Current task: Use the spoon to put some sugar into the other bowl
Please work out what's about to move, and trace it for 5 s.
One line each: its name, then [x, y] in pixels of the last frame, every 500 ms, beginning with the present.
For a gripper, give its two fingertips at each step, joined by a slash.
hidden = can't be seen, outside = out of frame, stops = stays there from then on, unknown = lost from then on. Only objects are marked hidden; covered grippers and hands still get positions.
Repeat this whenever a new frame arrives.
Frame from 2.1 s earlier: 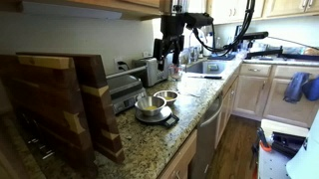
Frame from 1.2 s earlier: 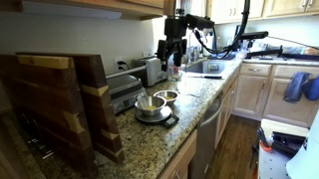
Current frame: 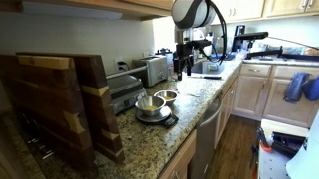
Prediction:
gripper: [189, 75]/[181, 80] [190, 76]/[182, 80] [191, 79]/[184, 84] [189, 84]/[183, 88] [188, 85]/[182, 89] [185, 89]/[179, 94] [183, 91]/[180, 94] [181, 92]/[181, 92] [181, 92]/[180, 92] [178, 84]/[178, 85] [182, 84]/[181, 84]

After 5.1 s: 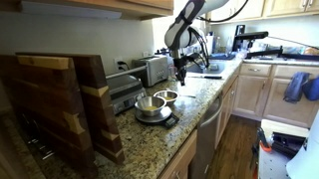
metal spoon: [180, 93] [180, 93] [180, 93] [180, 93] [180, 93] [180, 93] [179, 92] [178, 91] [178, 84] [181, 82] [182, 83]
gripper: [183, 85]/[183, 85] [186, 90]/[186, 91] [182, 86]/[180, 88] [180, 87]/[175, 90] [182, 91]/[177, 94] [180, 92]/[178, 94] [179, 93]/[179, 94] [178, 91]/[178, 91] [178, 84]/[178, 84] [183, 82]/[183, 82] [185, 83]/[184, 84]

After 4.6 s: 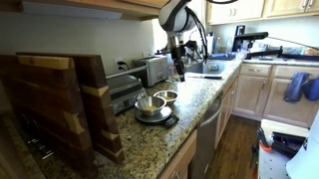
metal spoon: [181, 81] [182, 83] [183, 84] [181, 86] [180, 84] [182, 86] [182, 86] [180, 84] [178, 83] [177, 85] [175, 87]
gripper: [183, 82]/[183, 82] [185, 84]/[185, 84] [185, 84]/[185, 85] [182, 86]/[182, 86] [180, 84]/[180, 84] [182, 85]/[183, 85] [182, 87]/[183, 88] [178, 84]/[178, 85] [176, 86]/[177, 86] [175, 87]/[175, 87] [174, 88]/[174, 89]

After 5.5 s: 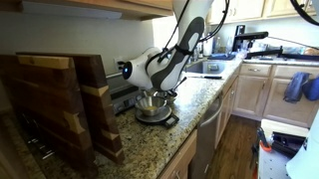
metal spoon: [174, 88] [175, 91] [176, 93] [179, 95] [179, 97] [177, 94] [177, 94] [176, 92] [174, 90] [171, 87] [168, 88]
gripper: [173, 91]/[173, 91] [173, 92]/[173, 93] [176, 95]/[177, 96] [179, 97]/[180, 97] [179, 97]/[179, 97] [177, 93]/[178, 94] [176, 93]/[176, 93] [176, 92]/[177, 93] [176, 88]/[176, 88] [174, 85]/[174, 86] [170, 88]/[170, 88]

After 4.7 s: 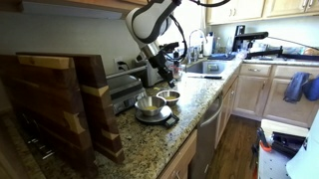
metal spoon: [170, 86] [167, 89] [164, 89] [163, 88] [162, 88] [161, 89] [160, 90] [161, 90] [163, 90] [160, 85] [159, 82]
gripper: [172, 86]/[173, 86] [169, 88]/[169, 88] [164, 89]/[165, 89] [161, 88]/[162, 88] [161, 88]/[162, 88] [159, 86]/[159, 86] [156, 87]/[157, 88] [154, 87]/[154, 88] [152, 87]/[153, 88] [152, 82]/[153, 83] [150, 76]/[151, 77]

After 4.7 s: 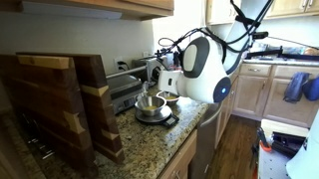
metal spoon: [159, 84] [158, 81] [160, 80] [166, 75] [170, 74] [174, 77] [178, 80] [180, 84] [182, 84] [187, 88] [188, 91]
gripper: [152, 79]/[152, 80] [149, 74]/[150, 75] [151, 73]/[152, 74] [160, 72]/[160, 73] [167, 69]/[167, 70] [176, 73]/[176, 74] [178, 80]/[178, 81] [178, 84]/[178, 84] [182, 84]/[181, 84] [187, 88]/[187, 88] [187, 91]/[186, 92]

